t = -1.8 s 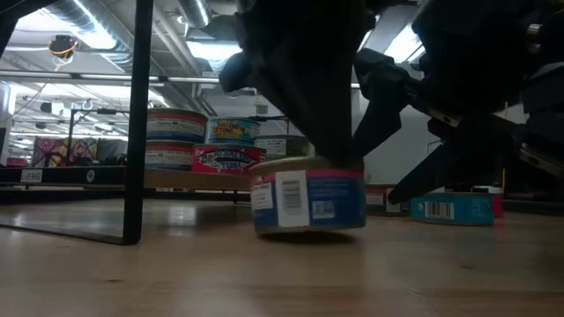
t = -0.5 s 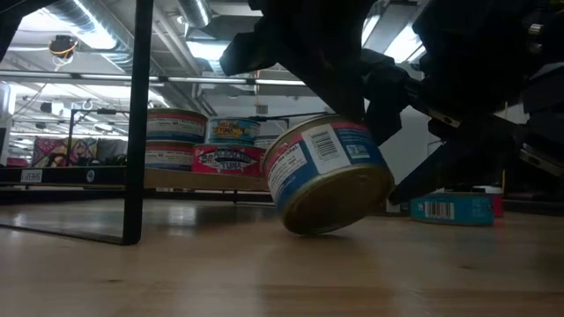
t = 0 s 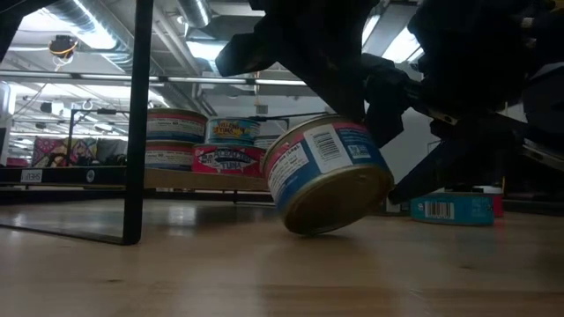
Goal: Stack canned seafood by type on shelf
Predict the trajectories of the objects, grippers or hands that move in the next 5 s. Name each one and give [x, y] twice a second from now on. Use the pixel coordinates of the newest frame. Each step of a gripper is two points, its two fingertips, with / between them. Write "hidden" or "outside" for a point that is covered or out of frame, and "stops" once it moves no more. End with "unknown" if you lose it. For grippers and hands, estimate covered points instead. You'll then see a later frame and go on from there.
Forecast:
blue and pink seafood can: [328, 174] [327, 174] [324, 173] [321, 173] [321, 174] [323, 186] [324, 208] [324, 209] [324, 210] [317, 210] [304, 209]
robot's left gripper: [357, 117]/[357, 117] [357, 117]/[357, 117] [358, 118]/[358, 118] [355, 120]/[355, 120] [355, 120]/[355, 120] [356, 120]/[356, 120] [367, 98]/[367, 98] [349, 88]/[362, 76] [291, 140]/[288, 134] [287, 179]/[278, 187] [288, 178]/[287, 180]
robot's right gripper: [394, 184]/[349, 152] [394, 180]/[351, 155] [389, 177]/[349, 154] [392, 181]/[352, 157] [388, 184]/[349, 156] [395, 187]/[351, 157] [407, 190]/[357, 161] stops

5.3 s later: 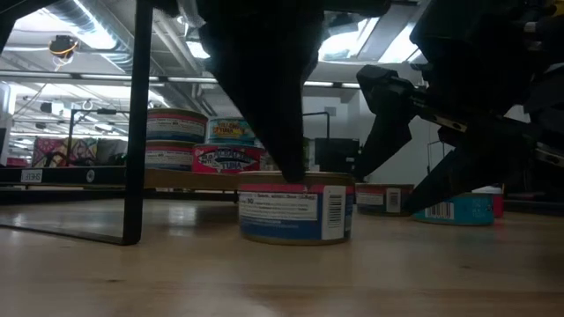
blue and pink seafood can: [296, 208] [310, 195] [323, 182] [332, 174] [326, 179] [321, 180] [308, 179] [287, 169] [270, 121] [251, 79] [232, 47]
robot's left gripper: [297, 178]/[297, 178] [317, 170]/[317, 170] [335, 122]/[335, 122] [339, 99]/[339, 99] [324, 113]/[325, 113] [305, 108]/[329, 76] [290, 123]/[318, 89] [286, 151]/[308, 132] [280, 134]/[292, 120] [257, 37]/[262, 9] outside
robot's right gripper: [408, 195]/[359, 164] [389, 182]/[349, 154] [398, 197]/[357, 166] [396, 194]/[353, 160] [404, 199]/[358, 164] [404, 199]/[358, 164] [405, 199]/[358, 164] [405, 199]/[358, 164] [408, 204]/[361, 169] [415, 211]/[368, 177] [406, 190]/[359, 158]

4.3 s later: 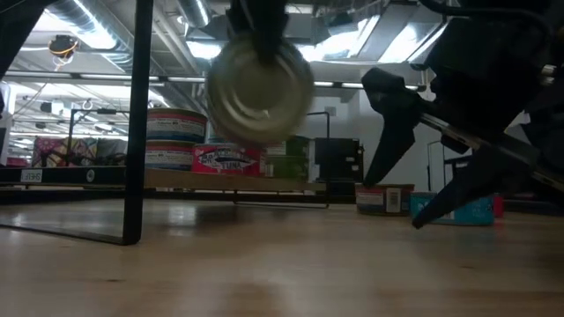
blue and pink seafood can: [259, 92] [240, 60] [221, 28] [197, 19] [180, 72] [185, 89] [192, 93] [192, 94] [185, 96] stops
robot's left gripper: [262, 78]/[268, 55] outside outside [194, 2]/outside [176, 69]/[166, 74] [193, 74]/[186, 80] [198, 84]/[188, 92] [198, 85]/[185, 94] [196, 86]/[180, 94] [191, 80]/[172, 85] [202, 67]/[190, 69]
robot's right gripper: [416, 211]/[368, 177] [410, 200]/[363, 167] [410, 176]/[364, 149] [418, 123]/[388, 116] [397, 66]/[380, 68] [393, 58]/[376, 61] [393, 58]/[376, 61] [393, 58]/[376, 61] [394, 59]/[377, 62] [394, 59]/[377, 62] [405, 67]/[386, 69]

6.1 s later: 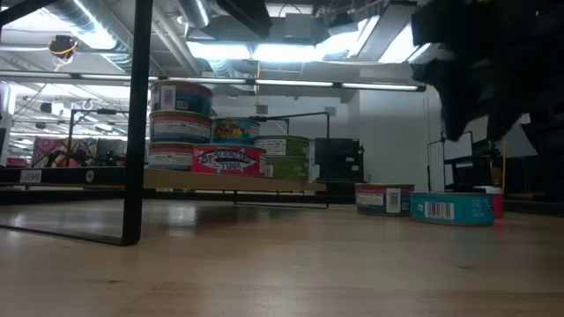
teal tuna can: [452, 209] [452, 209] [452, 209] [450, 209] [450, 209] [448, 207] [439, 202] [414, 184] [375, 152] [337, 105] [299, 86]
robot's left gripper: [268, 36]/[269, 28] [267, 37]/[268, 29] [267, 37]/[267, 29] [267, 37]/[267, 29] [268, 37]/[266, 30] [270, 36]/[266, 34] [260, 25]/[258, 24] [261, 24]/[257, 22] [260, 23]/[257, 20] outside outside
robot's right gripper: [493, 129]/[453, 131] [499, 177]/[457, 169] [502, 204]/[460, 191] [490, 201]/[471, 195] [490, 200]/[480, 197] [487, 198]/[486, 198] [470, 179]/[470, 179] [439, 153]/[439, 153] [399, 120]/[399, 120] [359, 70]/[359, 70] [317, 63]/[317, 63]

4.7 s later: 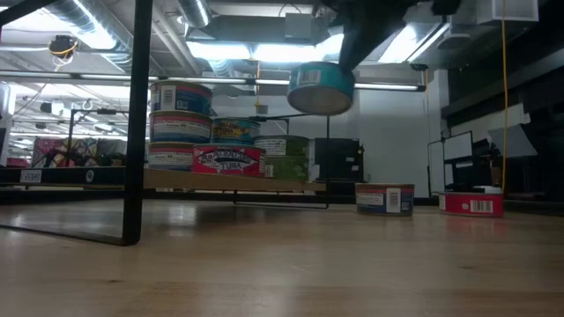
teal tuna can: [321, 88] [284, 85] [261, 82] [240, 102] [238, 108] [233, 104] [233, 104] [234, 106] stops
robot's right gripper: [344, 62]/[344, 62] [304, 65]/[304, 65] [281, 64]/[281, 64] [261, 84]/[261, 84] [258, 95]/[258, 95] [253, 91]/[253, 91] [253, 91]/[253, 91] [255, 92]/[254, 91] [262, 92]/[257, 87] [327, 92]/[321, 88] [407, 70]/[401, 70]

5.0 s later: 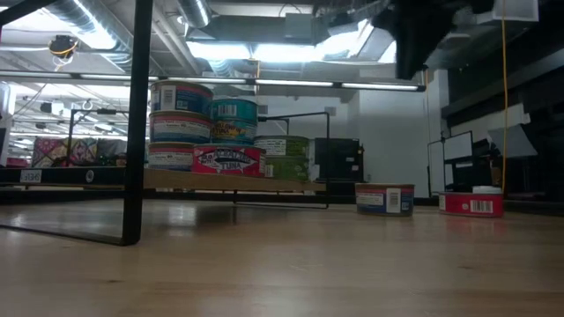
red tuna can: [471, 204] [471, 204] [471, 204] [471, 204] [471, 204] [470, 204] [470, 204] [469, 205] [450, 205] [428, 201] [394, 189]
robot's left gripper: outside outside outside outside outside outside [233, 0]/outside stops
robot's right gripper: [407, 70]/[401, 70] [482, 132]/[476, 131] [490, 179]/[483, 177] [488, 180]/[481, 177] [490, 188]/[484, 185] [490, 194]/[484, 192] [490, 194]/[490, 194] [491, 194]/[491, 194] [461, 188]/[461, 188] [450, 176]/[449, 176] [405, 145]/[405, 145]

